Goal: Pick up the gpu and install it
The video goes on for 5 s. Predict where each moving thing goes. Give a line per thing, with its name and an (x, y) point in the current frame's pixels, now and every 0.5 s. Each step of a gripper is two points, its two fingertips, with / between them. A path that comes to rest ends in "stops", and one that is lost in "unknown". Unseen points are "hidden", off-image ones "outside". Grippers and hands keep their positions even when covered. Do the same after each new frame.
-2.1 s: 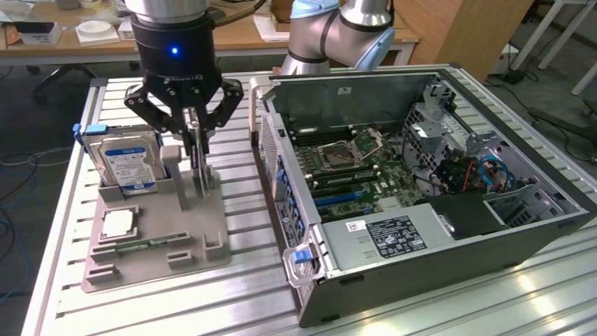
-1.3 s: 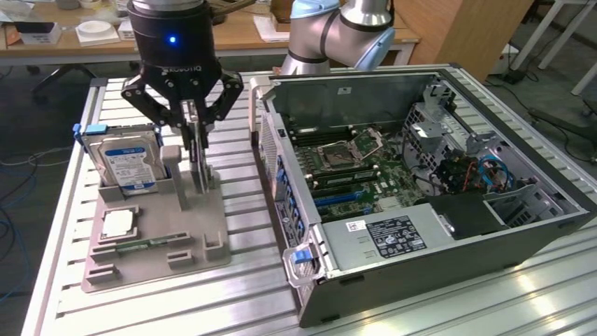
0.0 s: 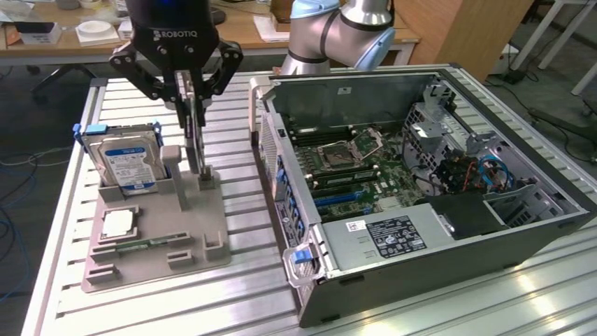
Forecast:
graphics card with metal bracket: (193, 128) (192, 122) (191, 118) (190, 116) (191, 115) (194, 114) (197, 114) (200, 113) (203, 113) (208, 112) (212, 111)
gripper: (200, 127)/(187, 128) (200, 123)/(186, 124) (199, 119)/(185, 121) (199, 117)/(185, 118) (199, 117)/(185, 118) (201, 117)/(187, 118) (204, 116)/(190, 117) (207, 116)/(193, 117) (210, 116)/(196, 117) (214, 115)/(201, 116) (218, 115)/(205, 116)

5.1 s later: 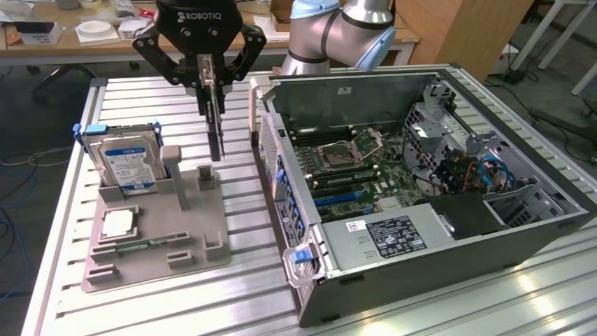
graphics card with metal bracket: (213, 111) (217, 111) (221, 111) (224, 110) (229, 110) (233, 109) (237, 109) (241, 109) (245, 108) (249, 108) (253, 108)
gripper: (219, 115)/(205, 116) (222, 114)/(209, 116) (226, 114)/(213, 115) (230, 114)/(216, 115) (233, 113)/(220, 114) (238, 113)/(224, 114) (241, 113)/(228, 114) (245, 112)/(232, 113) (249, 112)/(235, 113) (252, 111)/(239, 113) (256, 111)/(243, 112)

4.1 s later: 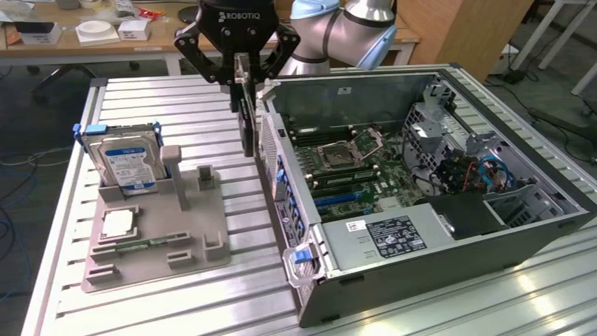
graphics card with metal bracket: (246, 108) (250, 108) (254, 108) (258, 107) (262, 107) (266, 107) (270, 107) (273, 106) (277, 106) (281, 106) (284, 105)
gripper: (249, 112)/(236, 113) (253, 111)/(240, 113) (256, 111)/(243, 112) (260, 111)/(247, 112) (263, 110)/(251, 112) (267, 110)/(255, 111) (271, 110)/(259, 111) (275, 109)/(262, 110) (278, 109)/(265, 110) (281, 109)/(269, 110) (284, 108)/(271, 109)

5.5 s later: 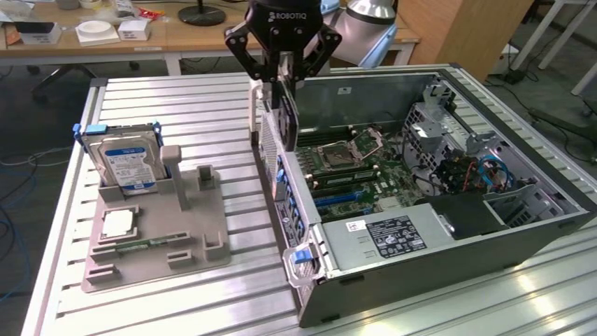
graphics card with metal bracket: (287, 105) (291, 105) (293, 105) (294, 105) (296, 105) (297, 105) (298, 104) (299, 104) stops
gripper: (287, 108)/(274, 109) (291, 108)/(279, 109) (292, 108)/(280, 109) (293, 107)/(281, 109) (295, 107)/(283, 108) (297, 107)/(285, 108) (297, 107)/(285, 108) (298, 107)/(286, 108) stops

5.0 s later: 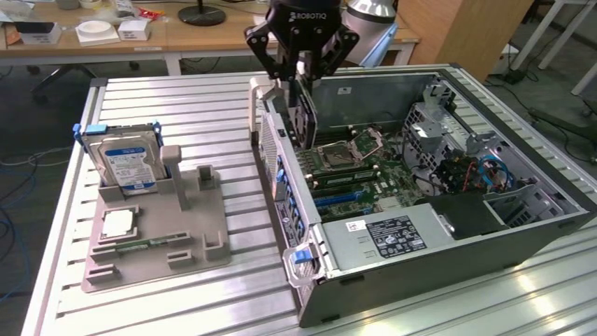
graphics card with metal bracket: (303, 104) (305, 104) (306, 104) (308, 104) (309, 104) (311, 103) (312, 103) (314, 103) stops
gripper: (303, 106)/(291, 107) (304, 106)/(292, 107) (306, 106)/(294, 107) (307, 106)/(295, 107) (309, 106)/(297, 107) (310, 106)/(299, 107) (312, 106)/(300, 107) (314, 105)/(302, 106) stops

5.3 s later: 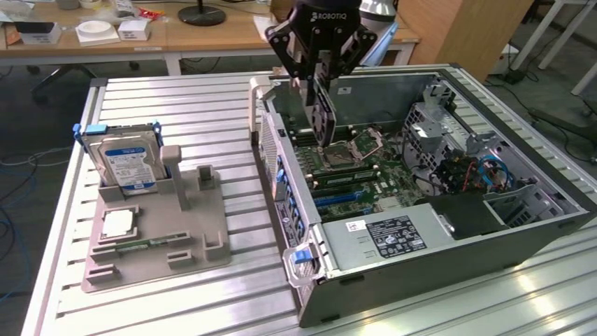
graphics card with metal bracket: (320, 103) (322, 102) (324, 102) (325, 102) (327, 102) (329, 102) (331, 102) (333, 101) stops
gripper: (319, 105)/(308, 106) (321, 105)/(309, 106) (323, 104)/(311, 106) (324, 104)/(313, 105) (326, 104)/(315, 105) (328, 104)/(316, 105) (329, 104)/(318, 105) (331, 104)/(320, 105) (333, 104)/(321, 104) stops

